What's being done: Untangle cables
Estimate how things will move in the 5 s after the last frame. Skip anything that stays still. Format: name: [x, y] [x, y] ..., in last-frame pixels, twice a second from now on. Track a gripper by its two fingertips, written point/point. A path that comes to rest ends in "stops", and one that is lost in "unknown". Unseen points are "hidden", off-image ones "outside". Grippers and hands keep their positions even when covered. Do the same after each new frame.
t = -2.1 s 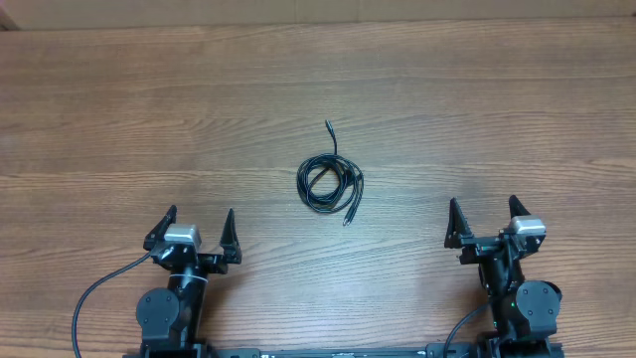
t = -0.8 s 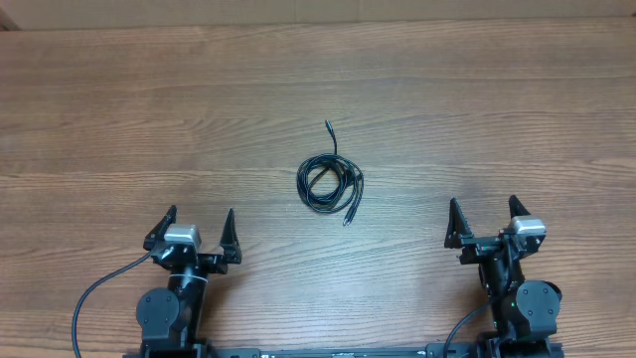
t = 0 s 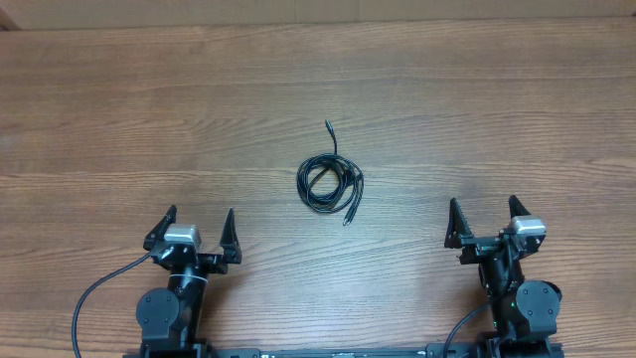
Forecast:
black cable bundle: [331, 181] [331, 181] [331, 181] [331, 181] [331, 181] [331, 181] [331, 181] [331, 181] [339, 170] [354, 159] [361, 166]
robot's left gripper: [177, 208]/[230, 211] [177, 208]/[230, 211] [179, 216]/[229, 215] [178, 199]/[230, 196] [180, 217]/[231, 208] [222, 138]/[271, 143] [280, 151]/[317, 164] [290, 167]/[317, 177] [314, 168]/[314, 168] [332, 147]/[332, 147] [337, 160]/[337, 160]
robot's right gripper: [456, 202]/[509, 199] [456, 202]/[509, 199] [455, 208]/[504, 209] [458, 200]/[509, 205] [451, 194]/[502, 201] [447, 192]/[497, 198] [446, 193]/[496, 199] [446, 193]/[496, 199] [439, 183]/[488, 187] [379, 180]/[406, 174] [382, 180]/[382, 180]

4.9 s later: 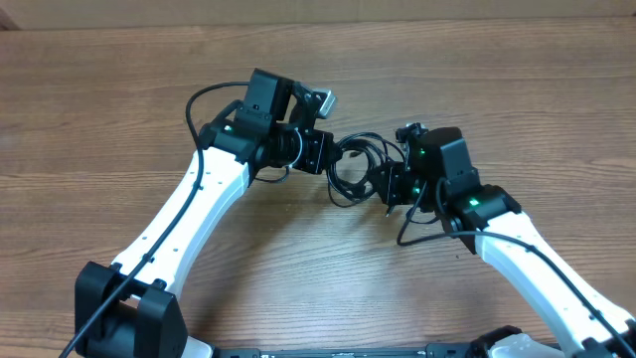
black cable bundle: [362, 168] [361, 162] [366, 154] [366, 162] [358, 149] [361, 151] [360, 156] [387, 194] [413, 231] stops
robot's left gripper: [340, 155]/[340, 155] [300, 144]/[312, 145] [289, 149]/[321, 152] [318, 137]/[347, 143] [320, 151]/[350, 151] [341, 131]/[357, 132] [352, 120]/[352, 120] [319, 129]/[319, 129] [339, 163]/[362, 167] [359, 199]/[382, 200] [369, 220]/[380, 219]
robot's right gripper: [373, 177]/[378, 176] [384, 161]/[384, 161] [362, 147]/[362, 147] [358, 150]/[358, 150] [352, 128]/[352, 128] [352, 133]/[352, 133] [350, 143]/[350, 143] [408, 183]/[432, 186] [426, 179]/[475, 190] [448, 171]/[495, 195] [445, 173]/[492, 197]

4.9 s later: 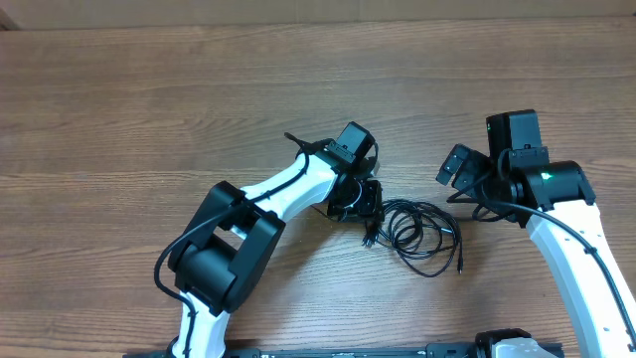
black cable bundle: [413, 231] [411, 228] [399, 197] [386, 188] [381, 186] [378, 183] [374, 177] [372, 165] [370, 152] [403, 158] [371, 175]
robot's left gripper: [367, 220]/[383, 218] [375, 221]/[376, 221] [374, 174]/[374, 174] [377, 168]/[377, 168] [371, 155]/[371, 155] [384, 163]/[384, 163] [358, 158]/[358, 158] [378, 146]/[378, 146] [380, 149]/[380, 149] [381, 151]/[381, 151] [298, 164]/[298, 164]
robot's right gripper: [446, 173]/[493, 196] [441, 174]/[488, 197] [417, 171]/[458, 179] [386, 168]/[418, 162] [378, 174]/[412, 164] [391, 157]/[393, 156] [441, 142]/[443, 142] [379, 153]/[403, 143] [376, 134]/[404, 118] [408, 127]/[409, 127] [502, 159]/[502, 159]

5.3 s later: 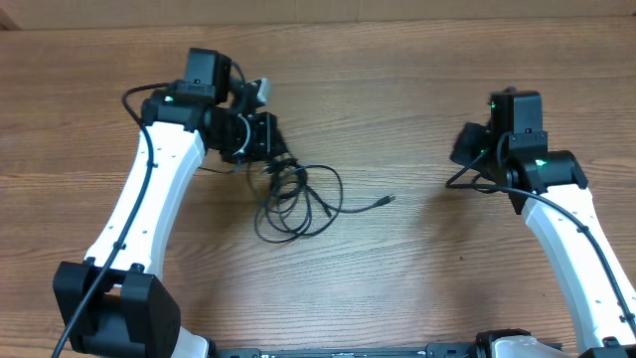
black cable bundle: [295, 195] [340, 197] [335, 196] [335, 196] [336, 197] [337, 201] [353, 182] [364, 178] [382, 177] [413, 170] [400, 154]
robot's left gripper: [288, 148]/[289, 148] [278, 143]/[298, 144] [280, 151]/[308, 152] [299, 168]/[318, 169] [308, 175]/[311, 175] [314, 184]/[314, 184] [349, 153]/[349, 153] [373, 152]/[374, 152] [386, 143]/[386, 143] [349, 138]/[349, 138] [266, 125]/[266, 125]
robot's right gripper: [456, 142]/[468, 146] [428, 150]/[446, 153] [426, 155]/[448, 157] [426, 158]/[448, 161] [426, 158]/[448, 161] [426, 158]/[447, 161] [401, 153]/[427, 151] [388, 162]/[411, 148] [392, 167]/[405, 160] [442, 170]/[442, 170] [445, 131]/[446, 131]

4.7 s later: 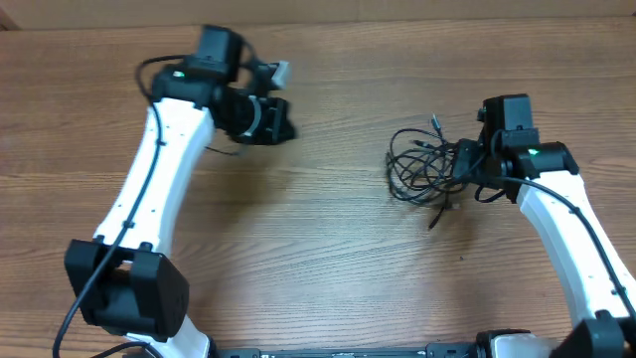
black cable bundle: [425, 168] [384, 145] [381, 224] [381, 224] [381, 224] [379, 224] [387, 196] [384, 191] [374, 200] [368, 207] [364, 212]
robot's left gripper: [292, 133]/[292, 133] [284, 129]/[284, 129] [317, 145]/[336, 149] [345, 181]/[371, 192] [367, 209]/[387, 218] [376, 219]/[377, 219] [394, 128]/[394, 128] [406, 102]/[406, 103] [402, 76]/[402, 76] [319, 49]/[328, 50] [304, 124]/[337, 127]
robot's right gripper: [467, 165]/[467, 165] [411, 144]/[411, 144] [454, 159]/[473, 161] [449, 163]/[484, 167] [448, 163]/[491, 170] [451, 162]/[495, 171] [435, 161]/[485, 169] [413, 165]/[457, 171] [407, 184]/[446, 193] [415, 179]/[460, 183] [417, 182]/[462, 186]

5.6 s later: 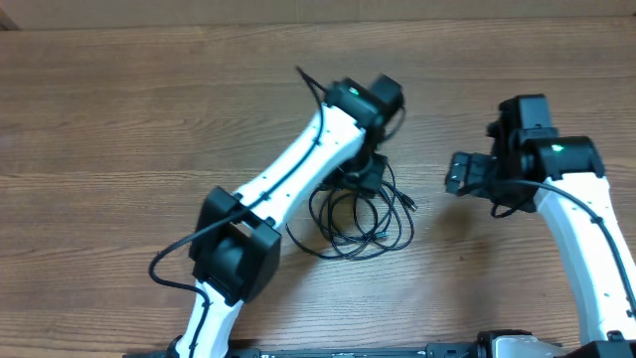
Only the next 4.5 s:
black cable bundle: [360, 218] [360, 218] [360, 219] [381, 135] [368, 107] [374, 136] [375, 142] [365, 144] [356, 145] [364, 151]
robot's left gripper: [343, 189]/[366, 196] [350, 197]/[372, 205] [358, 213]/[359, 213] [380, 84]/[380, 84] [372, 38]/[373, 38] [380, 46]/[380, 47] [381, 51]/[381, 51] [331, 40]/[332, 40] [325, 43]/[325, 43] [340, 52]/[340, 52]
robot's right gripper: [451, 185]/[502, 195] [492, 181]/[540, 206] [490, 181]/[537, 206] [465, 171]/[506, 190] [419, 160]/[451, 159] [394, 141]/[425, 125] [375, 145]/[404, 123] [404, 160]/[448, 152] [381, 186]/[408, 161] [353, 148]/[377, 116]

